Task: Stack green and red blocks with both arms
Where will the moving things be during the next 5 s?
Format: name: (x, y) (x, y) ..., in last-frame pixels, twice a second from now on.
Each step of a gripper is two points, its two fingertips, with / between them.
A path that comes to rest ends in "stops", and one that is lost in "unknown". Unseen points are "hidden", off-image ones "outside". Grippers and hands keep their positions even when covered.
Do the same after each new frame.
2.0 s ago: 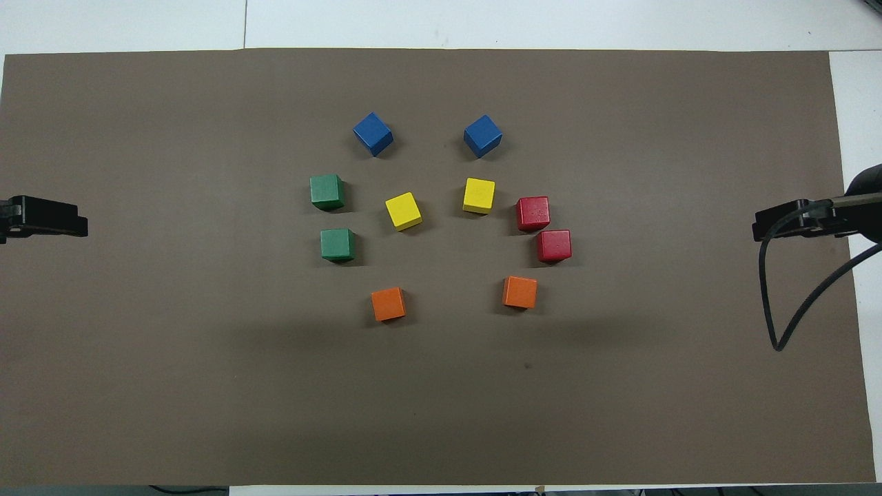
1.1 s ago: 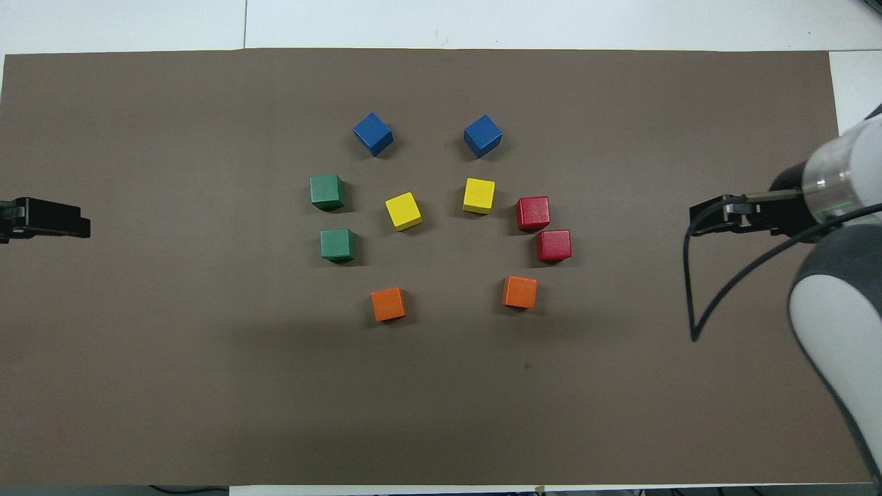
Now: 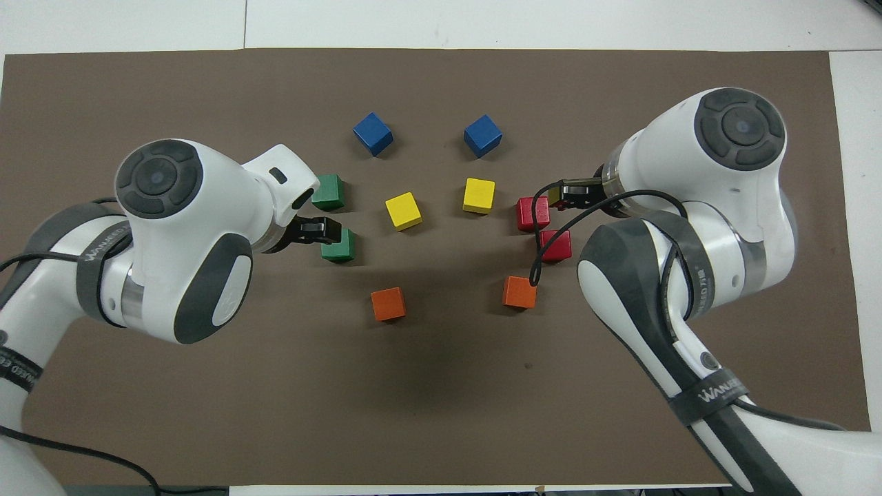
green block: (336, 245) (336, 245) (336, 245) (336, 245) (336, 245) (331, 244) (188, 242) (108, 254) (112, 268) (118, 271) (119, 271)
red block: (554, 245) (554, 245) (554, 245) (554, 245) (554, 245) (554, 245) (569, 229) (629, 207) (707, 210) (698, 217) (696, 224)
robot's left gripper: (323, 235)/(266, 235) (339, 232)/(287, 232) (351, 232)/(303, 232) (353, 234)/(306, 235) (355, 239)/(321, 240) (347, 239)/(320, 239) (219, 226)/(187, 228) (122, 252)/(92, 252) (126, 262)/(97, 263) (132, 265)/(103, 266) (132, 267)/(104, 268)
robot's right gripper: (620, 202)/(567, 201) (591, 214)/(543, 212) (583, 222)/(536, 220) (585, 235)/(535, 233) (584, 244)/(535, 242) (577, 248)/(530, 247) (574, 242)/(547, 243) (657, 199)/(626, 202) (721, 208)/(691, 211) (713, 217)/(685, 219) (710, 225)/(682, 227)

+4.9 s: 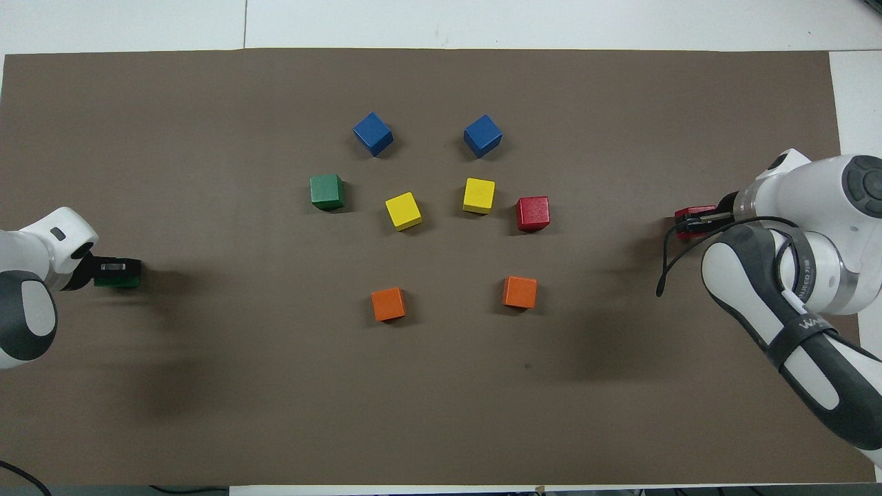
green block: (327, 192) (327, 192) (327, 192) (327, 192) (327, 192) (327, 192) (327, 192) (327, 192) (323, 188) (204, 175) (115, 215)
red block: (533, 212) (533, 212) (533, 212) (533, 212) (533, 212) (533, 212) hidden (533, 212) (533, 212) (533, 212) (572, 201)
robot's left gripper: (132, 267)/(104, 268) (137, 268)/(101, 268) (121, 240)/(68, 237) (202, 172)/(145, 171) (308, 180)/(256, 177) (343, 184)/(294, 181) (346, 189)/(299, 185) (347, 195)/(308, 192) (331, 188)/(303, 188) (207, 179)/(174, 182) (84, 228)/(52, 228)
robot's right gripper: (709, 223)/(681, 226) (710, 227)/(682, 229) (708, 232)/(681, 234) (708, 232)/(681, 234) (729, 226)/(680, 230) (697, 193)/(637, 191) (587, 189)/(529, 183) (567, 181)/(515, 178) (559, 198)/(510, 196) (563, 209)/(515, 206) (552, 215)/(524, 212)

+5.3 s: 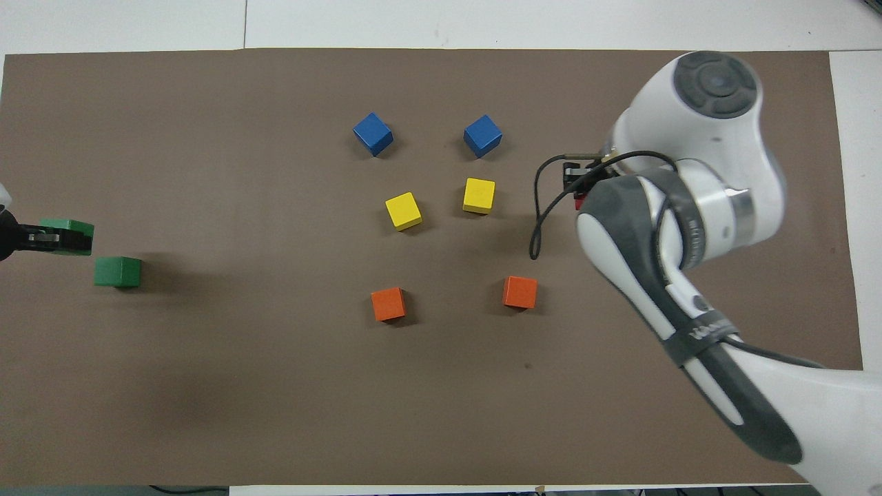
green block: (68, 237) (90, 252) (98, 262) stops
red block: (593, 194) (701, 208) (710, 214) (709, 225) (727, 226) (724, 225) (720, 225) (714, 227) stops
robot's left gripper: (81, 241)/(49, 240) (104, 254)/(73, 253) (113, 264)/(83, 263) (113, 268)/(84, 268) (113, 268)/(84, 268) (118, 267)/(66, 267) (81, 235)/(23, 234) (55, 202)/outside (49, 207)/outside (53, 229)/outside (74, 228)/outside
robot's right gripper: (603, 196)/(571, 193) (726, 206)/(693, 206) (719, 211)/(688, 212) (726, 223)/(696, 226) (746, 228)/(716, 230) (739, 224)/(709, 226) (726, 226)/(696, 228) stops

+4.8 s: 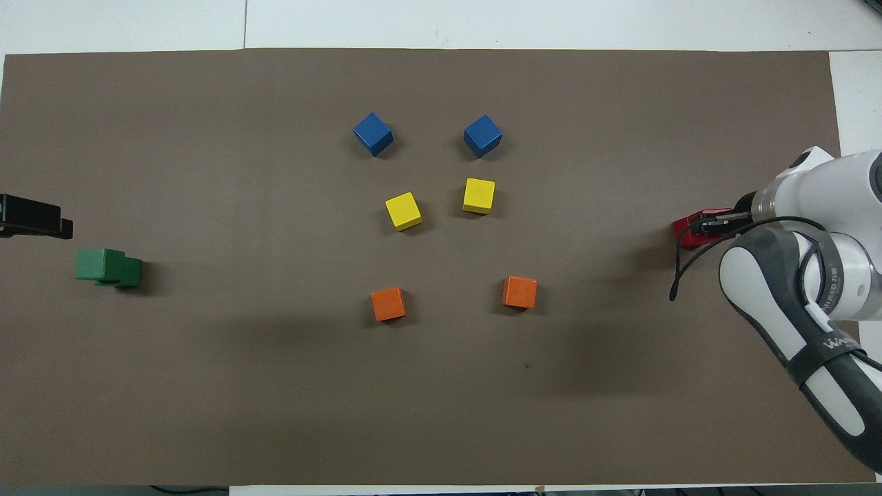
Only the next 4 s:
robot's right gripper: (727, 225)/(697, 227) (725, 226)/(696, 228) (725, 226)/(696, 228) (738, 222)/(688, 225) (739, 227)/(688, 230) (770, 228)/(712, 232) (797, 258)/(729, 264) (831, 243)/(757, 249) (816, 226)/(743, 232)

